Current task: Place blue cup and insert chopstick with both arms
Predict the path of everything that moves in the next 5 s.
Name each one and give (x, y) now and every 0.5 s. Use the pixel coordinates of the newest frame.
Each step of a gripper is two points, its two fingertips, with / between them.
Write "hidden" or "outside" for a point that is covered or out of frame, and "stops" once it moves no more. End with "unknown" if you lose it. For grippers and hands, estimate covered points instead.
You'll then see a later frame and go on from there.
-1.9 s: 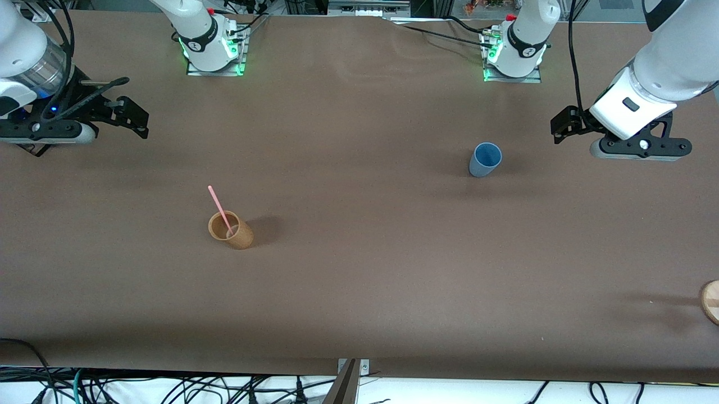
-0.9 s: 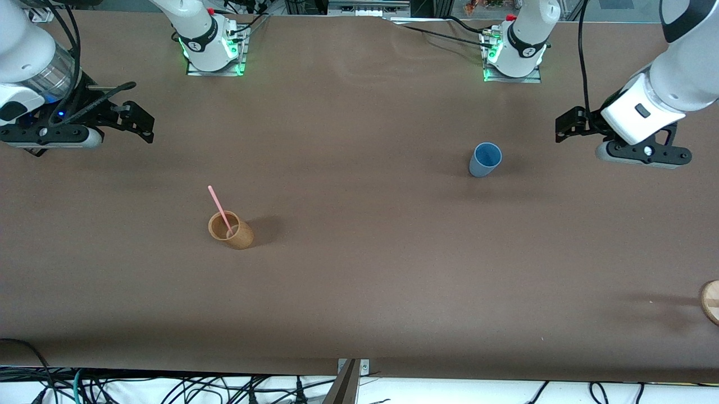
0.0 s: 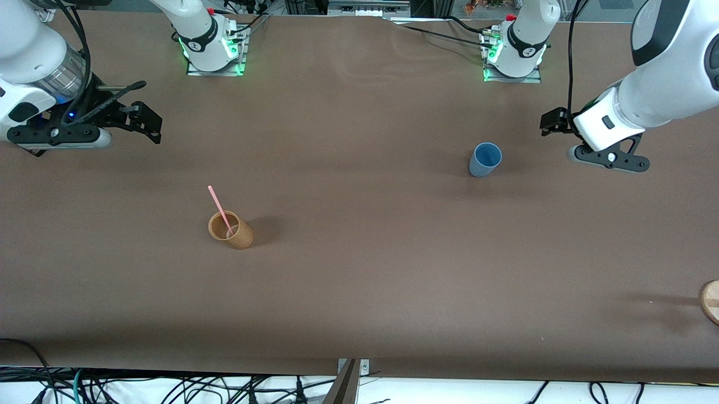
blue cup: (485, 159) (485, 159) (485, 159) (482, 159) (479, 159) (475, 158) (475, 158) (461, 169) (412, 190) (394, 197) (392, 198)
robot's left gripper: (545, 132)/(585, 140) (505, 143)/(540, 153) (498, 152)/(527, 163) (494, 154)/(521, 168) (490, 155)/(516, 169) (484, 162)/(494, 167) (486, 163)/(487, 163) (487, 174)/(488, 175) (421, 192)/(423, 192) (397, 195)/(405, 195) (398, 184)/(428, 186)
robot's right gripper: (112, 141)/(157, 140) (110, 141)/(156, 141) (109, 141)/(155, 141) (109, 141)/(155, 141) (109, 141)/(155, 141) (111, 144)/(156, 143) (154, 180)/(194, 175) (193, 208)/(227, 202) (203, 209)/(227, 204) (212, 208)/(222, 206) (213, 209)/(216, 209)

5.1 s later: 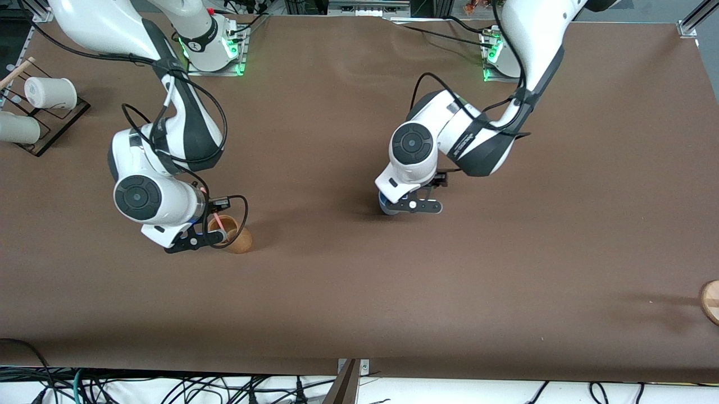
pink chopstick: (215, 213) (228, 200) (314, 175) (371, 167) (390, 170) (389, 175) stops
robot's left gripper: (401, 182)/(433, 184) (472, 177)/(511, 181) (567, 157)/(611, 164) (566, 135)/(611, 143) stops
robot's right gripper: (212, 209)/(214, 209) (209, 177)/(212, 176) (306, 144)/(310, 143) (371, 138)/(374, 138) (386, 140)/(389, 140) (387, 151)/(394, 151) (357, 164)/(390, 165) (268, 189)/(308, 188) (147, 170)/(192, 164) (78, 123)/(125, 115) (84, 124)/(130, 116)

